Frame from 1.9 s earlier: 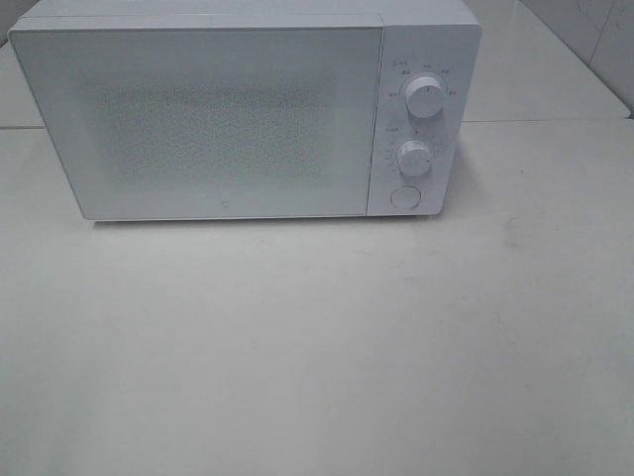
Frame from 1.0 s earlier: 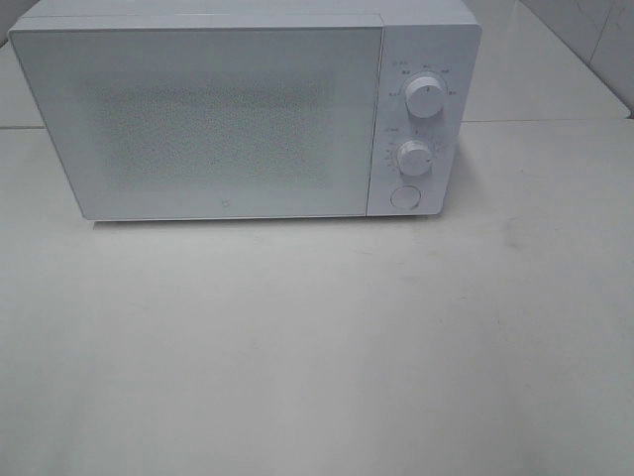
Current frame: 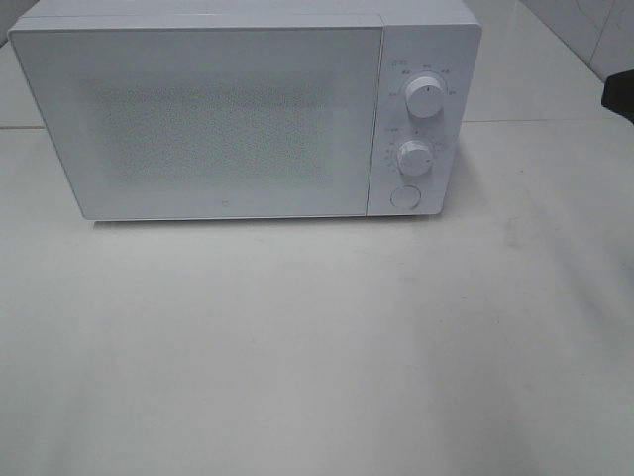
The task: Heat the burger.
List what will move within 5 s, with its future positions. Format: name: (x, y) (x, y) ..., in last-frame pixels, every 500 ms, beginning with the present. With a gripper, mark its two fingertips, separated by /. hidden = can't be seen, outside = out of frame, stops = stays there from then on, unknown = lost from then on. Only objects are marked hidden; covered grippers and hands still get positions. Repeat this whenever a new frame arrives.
black robot gripper: (614, 81)/(620, 78) (581, 108)/(587, 104) (539, 157)/(546, 153) (474, 192)/(481, 189) (402, 202)/(409, 201) (414, 191)/(420, 191) (455, 194)/(459, 198) (446, 209)/(446, 215) (424, 205)/(424, 211) (411, 197)/(411, 203) (405, 192)/(405, 198)

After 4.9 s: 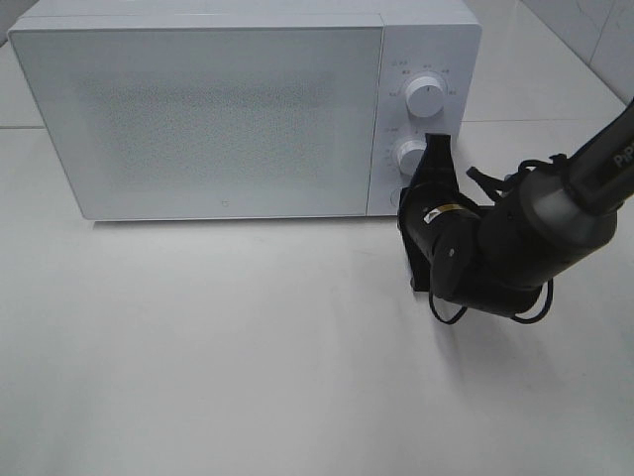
white microwave door: (210, 123) (210, 123) (210, 123) (184, 175) (141, 212) stops
black robot gripper: (405, 192)/(405, 198) (404, 192)/(404, 198) (402, 191)/(402, 197) (399, 189)/(399, 195) (399, 189)/(399, 195) (400, 189)/(400, 195) (404, 196)/(404, 202) (405, 256)/(408, 261) (407, 309)/(410, 317) (407, 330)/(411, 339) (417, 321)/(421, 326)

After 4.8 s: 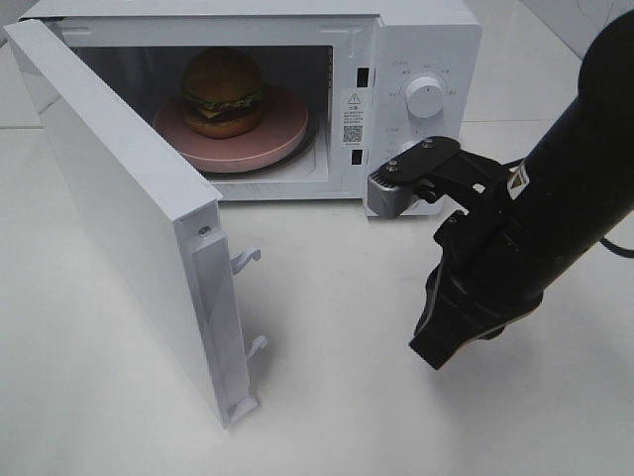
black robot gripper: (415, 330)/(419, 336) (420, 306)/(424, 312) (426, 282)/(430, 287) (431, 258)/(435, 263) (363, 225)/(367, 230) (308, 203)/(312, 207) (278, 197)/(282, 201) (249, 202)/(254, 206) (232, 199)/(237, 203) (226, 180)/(230, 189) (212, 167)/(217, 183)

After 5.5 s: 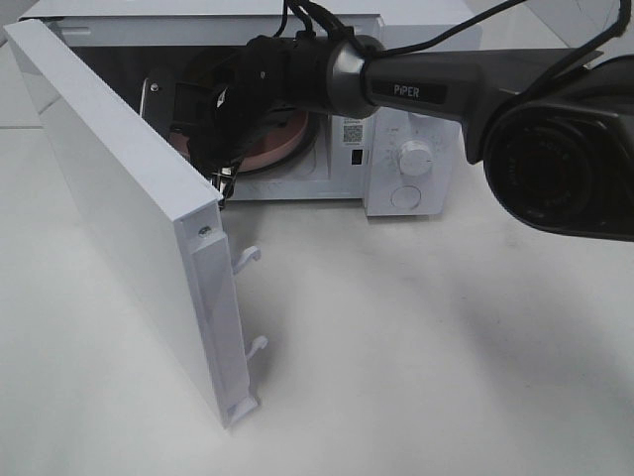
pink plate: (231, 128) (231, 128) (231, 128) (231, 128) (231, 128) (231, 128) (239, 136) (241, 139) (234, 155) (262, 179) (316, 204)
burger: (222, 92) (222, 92) (222, 92) (222, 92) (222, 92) (218, 94) (223, 102) (222, 101) (211, 115) (238, 148) (292, 168)
black robot gripper: (201, 160)/(208, 182) (201, 160)/(208, 182) (207, 159)/(213, 178) (212, 159)/(216, 177) (216, 160)/(220, 175) (220, 165)/(222, 174) (250, 167)/(251, 177) (267, 169)/(268, 179) (287, 182)/(289, 194) (326, 218)/(328, 233) (380, 253)/(383, 270)

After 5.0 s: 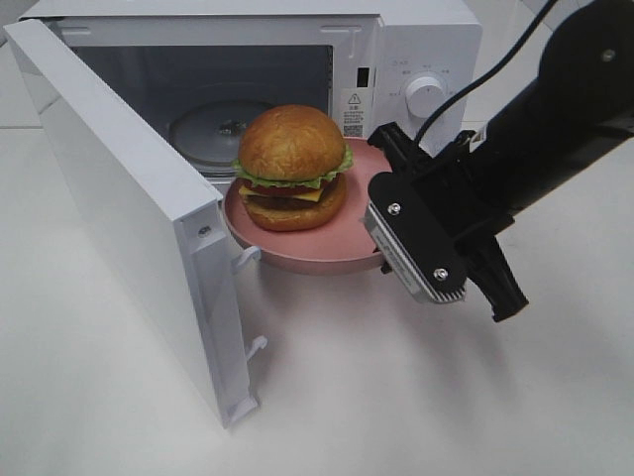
pink plate: (316, 204) (394, 218) (473, 231) (561, 234) (627, 213) (632, 193) hidden hidden hidden (632, 339) (632, 339)
burger: (292, 168) (369, 172) (445, 176) (537, 174) (604, 167) hidden hidden hidden hidden hidden hidden
black robot gripper: (380, 253)/(383, 270) (449, 277)/(454, 295) (518, 300)/(524, 321) (589, 308)/(594, 329) (632, 297)/(632, 319) outside outside (632, 349)/(632, 371) (630, 353)/(627, 374) (619, 353)/(611, 374) (609, 347)/(599, 370)

